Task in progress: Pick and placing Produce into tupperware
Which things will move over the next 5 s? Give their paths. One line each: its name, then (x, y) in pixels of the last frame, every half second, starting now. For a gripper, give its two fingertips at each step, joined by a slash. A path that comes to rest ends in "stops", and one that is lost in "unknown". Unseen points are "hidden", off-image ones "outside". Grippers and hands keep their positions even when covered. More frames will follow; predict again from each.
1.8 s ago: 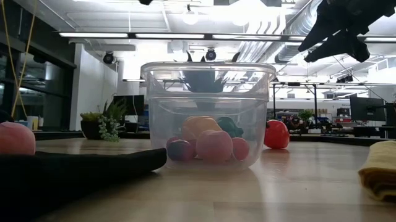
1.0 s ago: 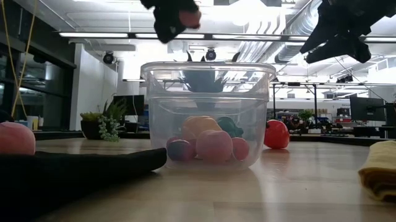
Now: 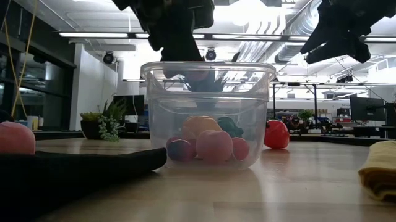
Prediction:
small pinkish-red fruit: (196, 72) (194, 83) (192, 94) (191, 101) hidden hidden hidden hidden hidden hidden hidden
robot's left gripper: (203, 85)/(204, 77) (203, 85)/(203, 78) (198, 112)/(198, 107) (199, 113)/(199, 108) (218, 86)/(218, 76) (209, 40)/(209, 37) (180, 23)/(180, 23) outside outside outside outside
robot's right gripper: (300, 53)/(306, 62) (301, 54)/(306, 62) (300, 54)/(306, 62) (301, 54)/(306, 62) (301, 54)/(306, 62) (301, 54)/(306, 62) (303, 56)/(308, 64) (306, 59)/(312, 67) (305, 57)/(312, 67) (303, 50)/(310, 62) (305, 53)/(312, 64)

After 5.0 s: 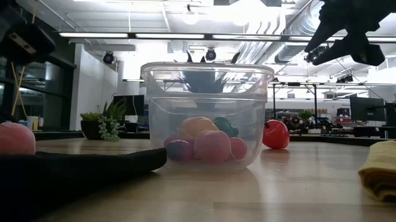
pink peach: (13, 143) (13, 143) (13, 143) (13, 143) (13, 143) (12, 143) (10, 144) (8, 138) (10, 107) (52, 50) (99, 18)
robot's left gripper: outside (28, 95)/outside (38, 112)/outside (46, 140)/outside (53, 152)/outside (52, 153)/outside (46, 152)/(1, 155) (43, 151)/(7, 154) (46, 121)/(10, 115) (76, 63)/(57, 52) (106, 20)/(97, 6)

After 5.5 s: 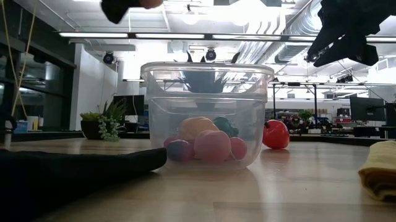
pink peach: (150, 1) (166, 32) (192, 43) (199, 64) (196, 79) (194, 89) (193, 104) hidden hidden hidden hidden
robot's left gripper: (157, 7)/outside (172, 41)/(170, 31) (198, 55)/(196, 47) (200, 77)/(198, 69) (197, 91)/(195, 84) (198, 97)/(197, 91) (199, 98)/(198, 88) (224, 54)/(225, 44) (216, 28)/(216, 27) (186, 12)/(186, 12) outside
robot's right gripper: (308, 55)/(313, 65) (308, 56)/(313, 66) (308, 57)/(314, 67) (309, 58)/(314, 67) (310, 60)/(315, 68) (310, 60)/(315, 68) (309, 60)/(313, 68) (309, 60)/(313, 68) (306, 53)/(310, 63) (304, 45)/(307, 56) (304, 39)/(306, 51)

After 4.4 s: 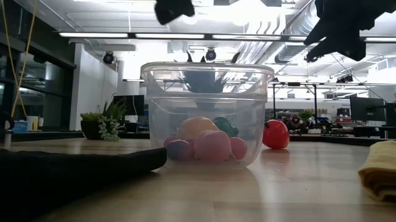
robot's left gripper: (194, 19)/(194, 18) outside (130, 2)/(130, 2) (117, 24)/(117, 24) (107, 30)/(107, 30) (100, 44)/(100, 44) (96, 61)/(96, 61) (94, 66)/(94, 66) (94, 69)/(94, 69) (92, 75)/(92, 75) (92, 75)/(92, 75)
robot's right gripper: (304, 45)/(307, 56) (305, 41)/(307, 53) (296, 27)/(298, 40) outside outside/(266, 1) (261, 11)/(265, 18) (271, 42)/(272, 47) (272, 62)/(271, 67) (279, 88)/(279, 91) (282, 89)/(279, 91) (286, 89)/(279, 90)

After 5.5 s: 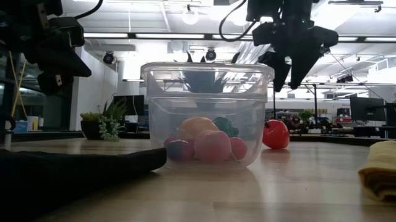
robot's right gripper: (292, 90)/(277, 92) (272, 89)/(262, 91) (276, 102)/(266, 104) (284, 113)/(273, 115) (282, 112)/(271, 115) (277, 112)/(268, 114) (276, 113)/(268, 114) (275, 113)/(267, 114) (280, 111)/(268, 114) (280, 111)/(268, 114) (284, 111)/(267, 114)

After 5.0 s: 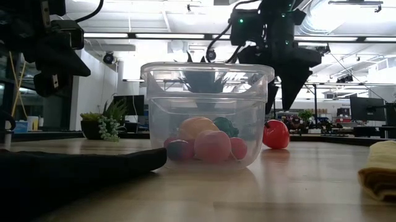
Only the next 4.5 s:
robot's right gripper: (284, 111)/(267, 114) (283, 112)/(265, 114) (285, 118)/(267, 119) (284, 126)/(268, 127) (279, 130)/(264, 130) (278, 136)/(265, 135) (277, 136)/(264, 135) (279, 139)/(266, 138) stops

